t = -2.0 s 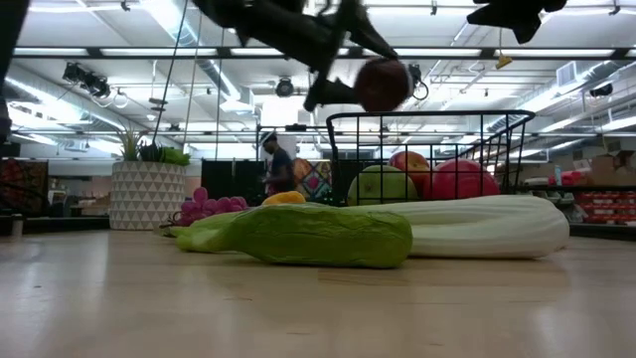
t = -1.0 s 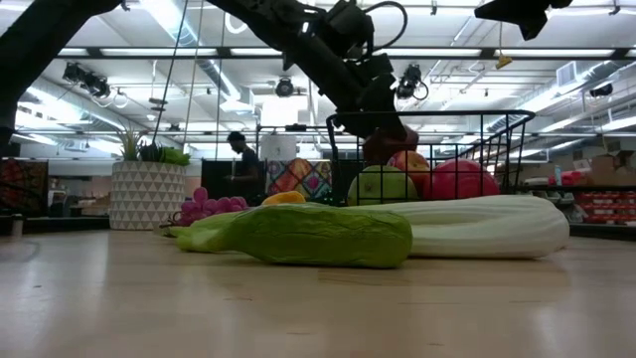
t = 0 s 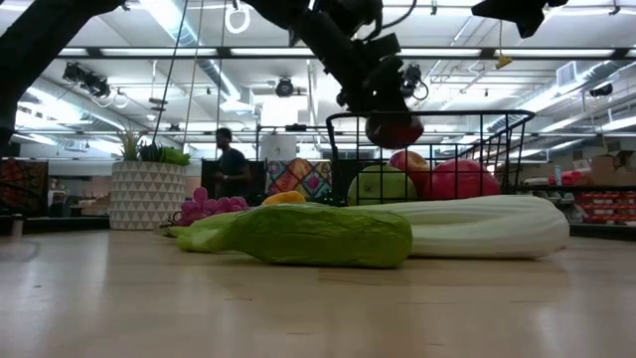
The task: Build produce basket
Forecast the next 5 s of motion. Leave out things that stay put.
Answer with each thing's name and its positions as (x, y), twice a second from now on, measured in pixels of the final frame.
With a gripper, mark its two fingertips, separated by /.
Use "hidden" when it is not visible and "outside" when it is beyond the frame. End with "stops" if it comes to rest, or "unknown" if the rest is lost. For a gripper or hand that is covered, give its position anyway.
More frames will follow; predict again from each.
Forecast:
dark red apple: (395, 125) (407, 123) (396, 150) (378, 163) (370, 165) stops
yellow bell pepper: (284, 210) (284, 210) (284, 210) (284, 210) (284, 210) (284, 210) (284, 210) (270, 209) (256, 209) (248, 209) (248, 209)
robot's left gripper: (387, 128)/(408, 125) (402, 121)/(423, 117) (416, 103)/(436, 107) (395, 92)/(415, 102) (359, 82)/(375, 85) (296, 104)/(310, 110) (266, 154)/(278, 164) (291, 164)/(274, 192) (295, 178)/(272, 199) (281, 190)/(256, 200) (268, 178)/(250, 188)
robot's right gripper: outside/(474, 11) (462, 43)/(464, 52) (420, 80)/(427, 83) (425, 97)/(432, 98) (457, 74)/(462, 78) (461, 67)/(466, 72) (456, 55)/(462, 61) (456, 55)/(462, 61) (458, 60)/(462, 66) stops

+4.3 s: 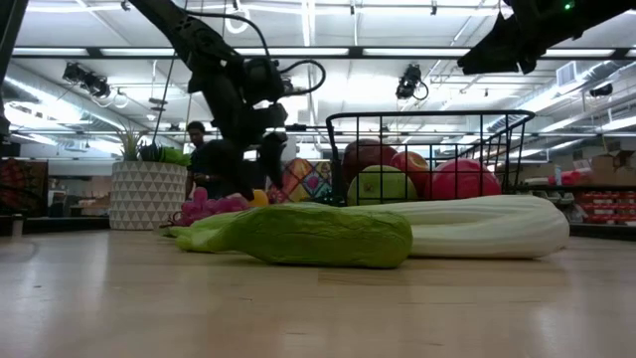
yellow bell pepper: (247, 209) (248, 209) (248, 209) (248, 210) (244, 210) (241, 210) (240, 210) (238, 210) (238, 205) (248, 181) (302, 97)
robot's left gripper: (282, 189)/(253, 200) (277, 177)/(258, 189) (263, 181)/(243, 191) (269, 179)/(243, 190) (264, 201)/(233, 212) (249, 207)/(231, 212) (247, 208)/(240, 210) (241, 209)/(230, 212) (234, 218)/(220, 224) (234, 194)/(225, 197) (302, 114)/(295, 90)
robot's right gripper: (459, 64)/(464, 70) (459, 62)/(463, 70) (459, 61)/(462, 69) (458, 56)/(460, 65) (456, 52)/(459, 62) stops

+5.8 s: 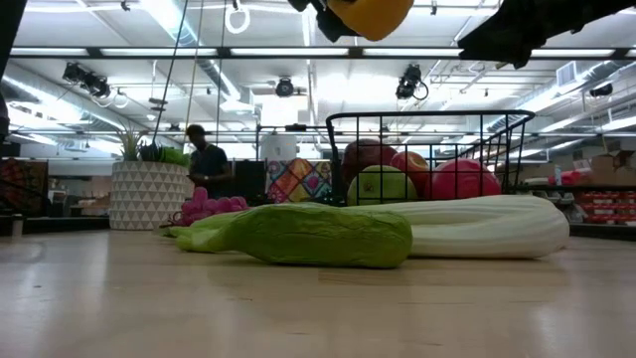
yellow bell pepper: (371, 2) (372, 15) (374, 25) (374, 20) (372, 6) (391, 8) (417, 38) (432, 87) (433, 126) (424, 137) (433, 153)
robot's left gripper: (376, 32)/outside (381, 34)/(356, 22) (398, 18)/(365, 59) outside/(381, 41) outside/(372, 24) (408, 30)/(379, 18) (405, 98)/(416, 85) (416, 113)/(435, 93) (425, 147)/(445, 132) (409, 157)/(428, 144) (409, 157)/(432, 142)
robot's right gripper: (460, 44)/(460, 55) (460, 44)/(460, 54) (460, 44)/(460, 54) (460, 44)/(460, 54) (460, 44)/(460, 54) (460, 42)/(460, 53) (475, 33)/(473, 45) (483, 21)/(481, 35) stops

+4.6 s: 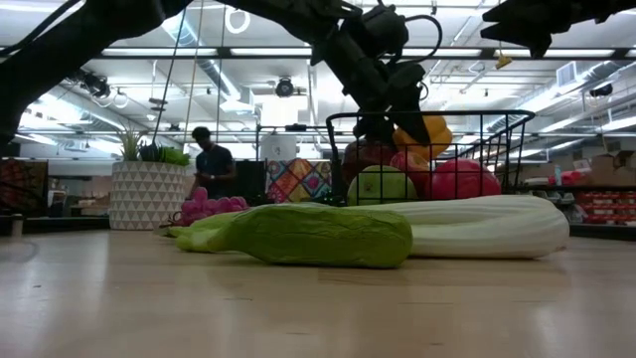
yellow bell pepper: (422, 138) (436, 157) (441, 164) stops
red pomegranate: hidden hidden hidden hidden hidden hidden hidden (10, 197) (118, 196) (187, 194) (269, 202)
corn in green husk: (306, 236) (306, 236) (306, 236) (306, 236) (306, 236) (306, 236) (306, 236) (306, 236) (306, 236) (311, 236) (353, 239)
robot's left gripper: (410, 156)/(429, 143) (407, 156)/(430, 141) (397, 92)/(407, 82) (315, 84)/(320, 86) (127, 91)/(121, 39) outside outside outside (124, 230)/(65, 239) (168, 192)/(134, 192) (180, 188)/(165, 170)
robot's right gripper: (484, 19)/(481, 33) (484, 19)/(481, 33) (484, 21)/(481, 35) (483, 9)/(480, 23) outside outside outside outside outside stops

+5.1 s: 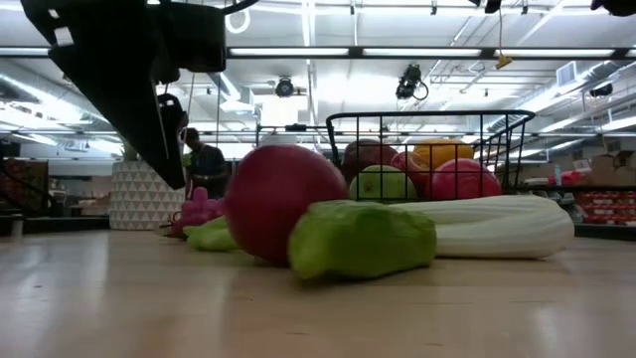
red pomegranate: (286, 205) (289, 204) (293, 204) (298, 204) (301, 204) (293, 198) (301, 127) (314, 39) (332, 26) (336, 12) (337, 13)
corn in green husk: (363, 240) (366, 240) (369, 240) (374, 241) stops
robot's left gripper: (178, 189)/(160, 165) (268, 144)/(241, 93) (318, 168)/(295, 157) (331, 194)/(309, 188) (330, 196)/(313, 185) (329, 194)/(313, 182) (325, 96)/(315, 53) (327, 46)/outside outside/(331, 24) outside/(333, 35) outside/(333, 36)
robot's right gripper: outside outside outside outside outside outside outside outside/(438, 7) (451, 6)/(448, 22) (458, 22)/(454, 39) (460, 19)/(455, 36)

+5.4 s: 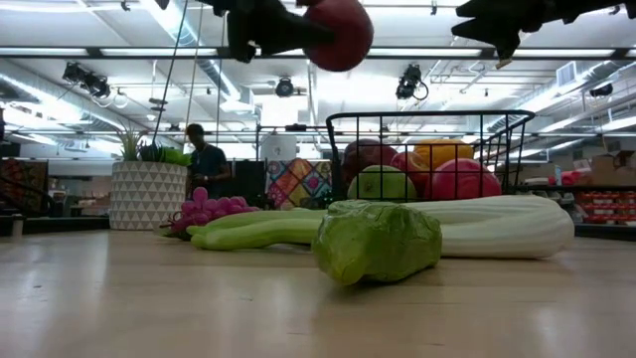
red pomegranate: (336, 34) (337, 44) (346, 55) (355, 67) (391, 99) (391, 121) (379, 131) stops
robot's left gripper: (353, 0)/(337, 36) (335, 66)/(353, 9) (333, 71)/(353, 11) (348, 82)/(374, 36) (385, 115)/(418, 87) (391, 125)/(416, 103) (390, 121)/(414, 103) (341, 51)/(356, 47) (117, 87)/(70, 48) outside outside
robot's right gripper: (458, 13)/(453, 30) (454, 16)/(452, 30) outside/(450, 15) outside/(451, 10) outside/(462, 3) outside outside outside outside outside outside

